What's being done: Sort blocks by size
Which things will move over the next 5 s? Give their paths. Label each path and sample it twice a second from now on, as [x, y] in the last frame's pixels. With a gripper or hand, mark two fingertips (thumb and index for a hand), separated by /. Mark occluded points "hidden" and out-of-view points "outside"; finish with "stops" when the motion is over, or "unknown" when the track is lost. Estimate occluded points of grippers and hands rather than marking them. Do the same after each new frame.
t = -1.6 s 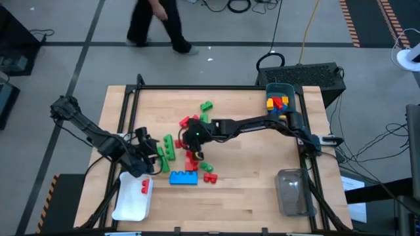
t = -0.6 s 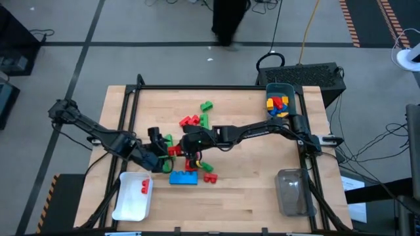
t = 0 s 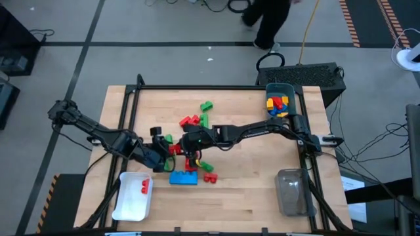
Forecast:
small red block: [175, 149] [166, 153] [158, 156] [146, 167] [134, 184] [130, 190] stops
human hand: outside outside outside outside outside outside outside [222, 233]/[212, 229] [224, 230]/[214, 226] [226, 228]/[217, 222] [228, 231]/[222, 226]
robot's left gripper: [173, 144]/[174, 152] [172, 146]/[172, 151] [159, 147]/[160, 152] [139, 167]/[139, 172] [129, 185]/[130, 190] [129, 189]/[130, 194] [135, 185]/[137, 191] [135, 181]/[138, 190] [136, 179]/[139, 188] stops
robot's right gripper: [176, 154]/[175, 147] [175, 153]/[175, 145] [182, 140]/[184, 131] [194, 119]/[194, 111] [196, 116]/[194, 108] [199, 115]/[197, 107] [208, 120]/[203, 114] [207, 106]/[203, 100] [208, 106]/[204, 100] [210, 109]/[208, 105] [213, 107]/[213, 106]

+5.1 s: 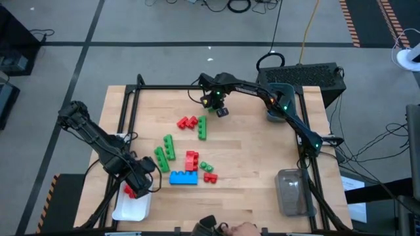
small green block: [211, 108] hidden hidden [182, 140] [178, 148] [178, 151] [179, 153] [176, 161] [160, 176] [142, 187] [134, 193]
robot's left gripper: [140, 174]/[143, 182] [155, 154]/[159, 163] [160, 145]/[164, 153] [162, 139]/[169, 153] [170, 140]/[176, 154] [177, 143]/[180, 156] [179, 149]/[180, 155] [174, 154]/[175, 160] [158, 170]/[158, 177] [139, 182]/[140, 188] [129, 187]/[129, 193]
robot's right gripper: [213, 108]/[213, 106] [203, 115]/[203, 113] [190, 133]/[189, 131] [185, 141]/[185, 138] [182, 149]/[182, 147] [182, 153]/[181, 150] [182, 155]/[182, 152] [192, 155]/[193, 146] [199, 163]/[200, 153] [208, 167]/[212, 159] [207, 168]/[211, 160]

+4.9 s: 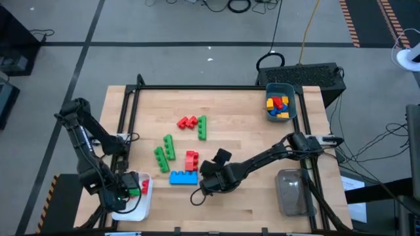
small green block: [134, 191] [136, 200] [139, 208] stops
small red block: hidden hidden [209, 177] [210, 177] [207, 179] [197, 180] [187, 179] [183, 178] [182, 178] [183, 176] [175, 177]
robot's left gripper: [130, 186]/[129, 192] [129, 185]/[128, 196] [135, 181]/[134, 193] [142, 177]/[142, 189] [152, 174]/[153, 186] [165, 174]/[165, 186] [173, 174]/[174, 186] [179, 170]/[179, 185] [182, 171]/[182, 181] [180, 173]/[181, 177] [175, 172]/[175, 177]
robot's right gripper: [207, 169]/[211, 161] [209, 180]/[212, 171] [212, 185]/[214, 175] [212, 182]/[214, 173] [212, 181]/[213, 177] [198, 183]/[198, 177] [188, 182]/[188, 177] [184, 181]/[185, 175] [184, 180]/[185, 175] [188, 177]/[190, 168] [201, 170]/[204, 162]

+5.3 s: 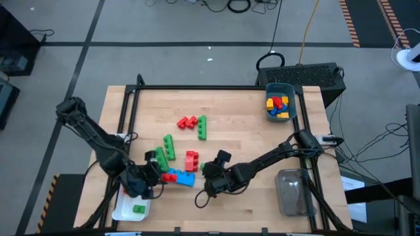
small red block: [169, 178] [152, 187] [137, 193] [136, 199] [140, 202] stops
small green block: [206, 167] [206, 167] [206, 167] [206, 167] [201, 168] [193, 170] [187, 174] [185, 175] [186, 177] [186, 176] [183, 175]
robot's left gripper: [167, 175]/[166, 179] [144, 188]/[144, 192] [129, 191]/[129, 195] [130, 189]/[129, 195] [136, 182]/[134, 191] [148, 174]/[147, 186] [166, 166]/[165, 180] [183, 166]/[181, 180] [187, 172]/[184, 184] [187, 174]/[186, 178] [183, 172]/[182, 176]
robot's right gripper: [205, 170]/[209, 162] [209, 170]/[213, 163] [208, 172]/[212, 164] [206, 171]/[208, 166] [204, 172]/[206, 166] [193, 173]/[195, 168] [187, 178]/[188, 171] [186, 178]/[186, 171] [186, 180]/[187, 174] [187, 180]/[188, 174] [189, 181]/[190, 172]

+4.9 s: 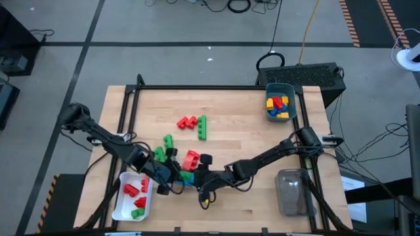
small green block: [186, 176] [172, 174] [158, 173] [142, 185] [131, 196] [126, 201] hidden hidden [123, 203] stops
long green block: [202, 128] [202, 128] [202, 128] hidden hidden [202, 128] [203, 128] [207, 129] [211, 131] stops
robot's left gripper: [183, 172]/[182, 177] [178, 167]/[177, 172] [162, 169]/[162, 173] [141, 185]/[141, 189] [126, 195]/[126, 201] [129, 193]/[129, 199] [129, 190]/[130, 196] [134, 187]/[134, 193] [132, 188]/[133, 194] [151, 170]/[151, 176] [166, 132]/[170, 139]
robot's right gripper: [188, 182]/[189, 172] [189, 180]/[190, 170] [192, 169]/[194, 160] [194, 139]/[196, 131] [191, 125]/[190, 117] [195, 124]/[193, 117] [189, 122]/[187, 114] [189, 119]/[187, 112] [203, 126]/[200, 120] [205, 122]/[203, 117] [207, 104]/[207, 99]

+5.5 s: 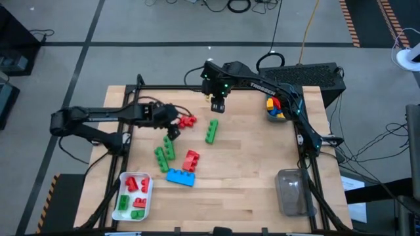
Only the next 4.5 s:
small red block: [182, 122] [182, 122] [182, 122] [182, 122] [183, 121] [184, 121] [181, 121] [175, 123] [170, 128] [166, 131]
robot's left gripper: [172, 117]/[178, 126] [177, 115]/[182, 123] [179, 117]/[184, 125] [181, 118]/[186, 126] [177, 117]/[183, 124] [179, 121]/[183, 126] [178, 121]/[181, 124] [167, 131]/[169, 134] [153, 149]/[155, 152] [156, 136]/[159, 140]
robot's right gripper: [213, 102]/[214, 97] [220, 101]/[221, 95] [227, 105]/[229, 98] [230, 118]/[233, 112] [228, 128]/[230, 123] [227, 129]/[229, 123] [226, 130]/[228, 124] [219, 132]/[221, 126] [212, 126]/[213, 121] [204, 122]/[205, 117]

